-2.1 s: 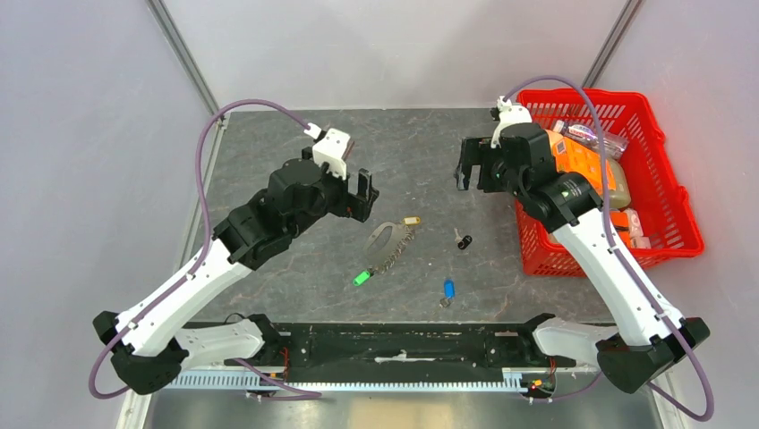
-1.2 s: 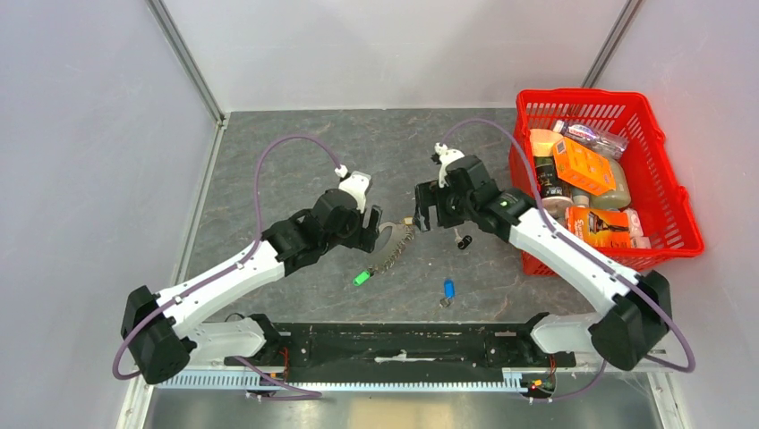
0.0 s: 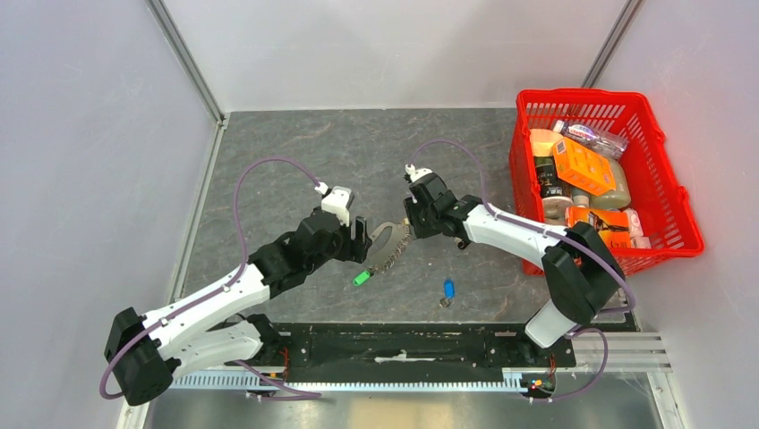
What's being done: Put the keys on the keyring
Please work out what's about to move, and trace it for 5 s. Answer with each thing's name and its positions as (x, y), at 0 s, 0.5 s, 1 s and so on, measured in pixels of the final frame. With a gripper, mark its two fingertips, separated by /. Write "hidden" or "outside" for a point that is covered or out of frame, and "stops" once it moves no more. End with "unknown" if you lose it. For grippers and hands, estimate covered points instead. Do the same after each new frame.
large metal keyring with coloured tags: (385, 248) (385, 248) (385, 248) (385, 248) (385, 248) (386, 246) (387, 242) (401, 255) (412, 276) (416, 298) (413, 299)
robot's left gripper: (345, 234)/(369, 240) (346, 233)/(371, 239) (346, 233)/(371, 239) (346, 233)/(371, 239) (346, 233)/(371, 239) (346, 233)/(371, 239) (346, 234)/(370, 241) (352, 228)/(373, 239) (370, 231)/(383, 248) (392, 234)/(395, 257) (399, 247)/(397, 262)
robot's right gripper: (413, 231)/(422, 228) (414, 231)/(420, 230) (413, 234)/(419, 233) (412, 234)/(418, 233) (412, 233)/(417, 233) (413, 233)/(413, 233) (417, 232)/(417, 232) (424, 219)/(424, 219) (427, 248)/(427, 248) (424, 270)/(424, 270) (416, 271)/(416, 271)

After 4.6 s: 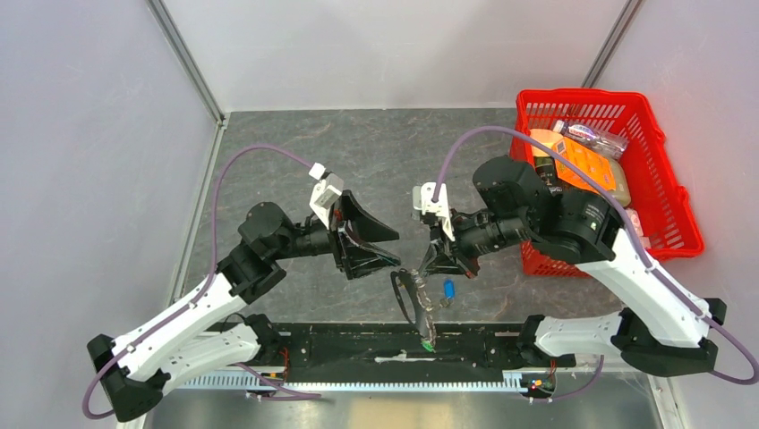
large metal keyring with coloured tags: (414, 301) (413, 299) (412, 294) (413, 276) (414, 270) stops
robot's left gripper: (398, 236)/(399, 259) (399, 248)/(397, 263) (406, 247)/(403, 267) (409, 247)/(407, 268) (376, 229)/(388, 246) (344, 230)/(362, 241) (312, 233)/(334, 242) (308, 238)/(330, 248) (302, 238)/(325, 247) stops
robot's right gripper: (420, 272)/(420, 272) (416, 270)/(416, 270) (414, 268)/(414, 268) (411, 262)/(411, 262) (411, 267)/(419, 252) (400, 242)/(417, 234) (392, 235)/(410, 234) (394, 233)/(406, 235) (396, 238)/(406, 241) stops

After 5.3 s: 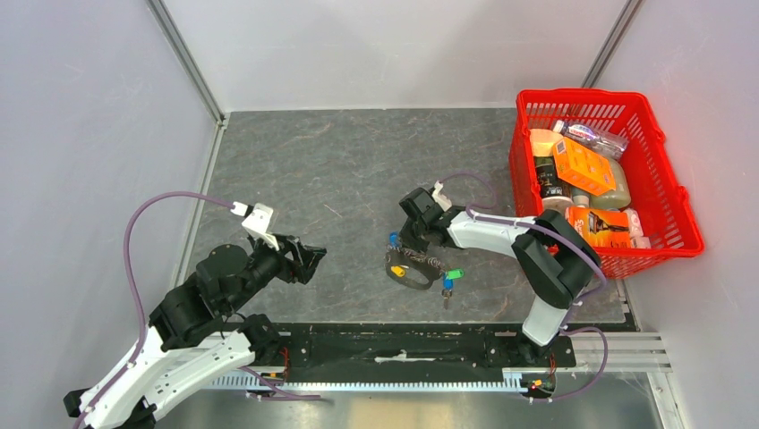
robot's right gripper: (399, 240)/(405, 244) (401, 239)/(406, 243) (398, 235)/(403, 238) (397, 236)/(402, 239) (393, 232)/(398, 234) (389, 232)/(396, 235) (381, 238)/(390, 241) (367, 241)/(377, 243) (388, 237)/(398, 240) (390, 238)/(400, 242) (395, 243)/(401, 246)

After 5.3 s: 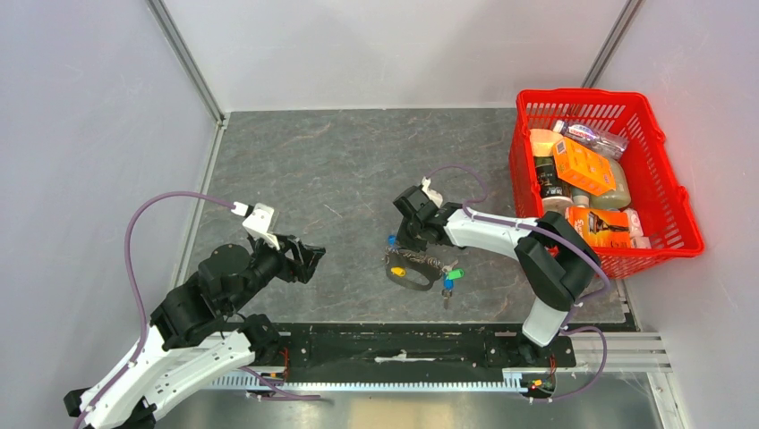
blue-tagged key: (391, 242) (391, 242) (391, 242) hidden (374, 233) stops
robot's right gripper: (398, 243)/(402, 245) (398, 245)/(400, 246) (398, 246)/(398, 246) (404, 239)/(404, 239) (395, 235)/(410, 235) (391, 238)/(403, 240) (385, 234)/(395, 237) (383, 233)/(393, 237) (385, 234)/(394, 238) stops

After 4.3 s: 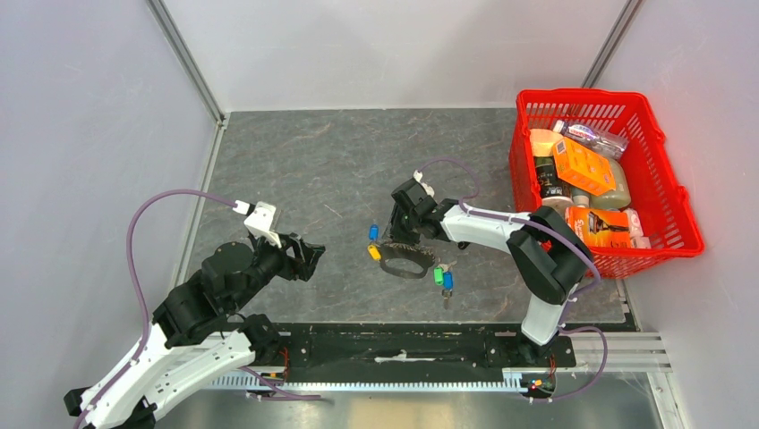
large metal keyring with coloured tags: (406, 261) (405, 261) (404, 261) (404, 261) (404, 261) (405, 261) (406, 262) (404, 261) (397, 249) (395, 227) (397, 213)
robot's left gripper: (298, 237)/(323, 245) (298, 237)/(323, 245) (298, 237)/(323, 245) (298, 237)/(323, 245) (298, 237)/(323, 245) (298, 237)/(323, 245) (298, 237)/(323, 245) (298, 237)/(323, 245) (302, 239)/(327, 249) (333, 235)/(351, 245) (357, 213)/(373, 227)
robot's right gripper: (386, 236)/(395, 239) (386, 238)/(395, 241) (387, 238)/(396, 241) (387, 235)/(396, 238) (386, 234)/(394, 237) (386, 237)/(394, 239) (387, 238)/(390, 239) (388, 238)/(388, 238) (386, 223)/(386, 223) (398, 210)/(398, 210) (410, 185)/(410, 185)

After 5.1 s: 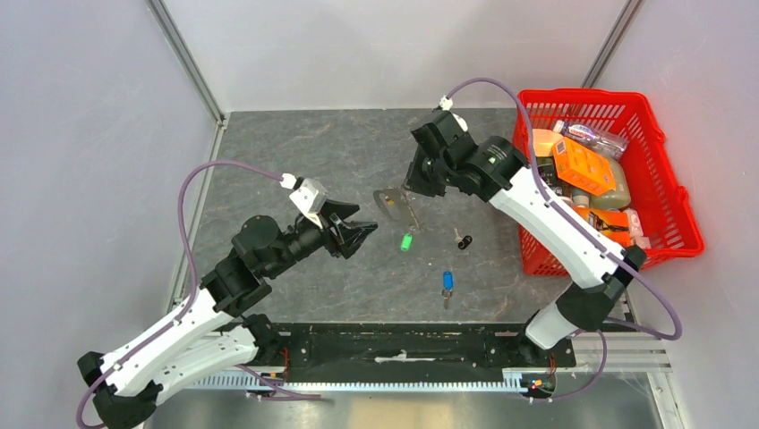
robot's left gripper: (360, 207)/(376, 222) (367, 196)/(384, 213) (374, 197)/(390, 214) (385, 198)/(400, 216) (379, 196)/(392, 210) (378, 191)/(390, 203) (382, 192)/(392, 202) (385, 191)/(391, 197) (389, 192)/(391, 195) (393, 193)/(393, 193) (388, 189)/(388, 189)
robot's right gripper: (406, 185)/(406, 185) (397, 191)/(397, 191) stops

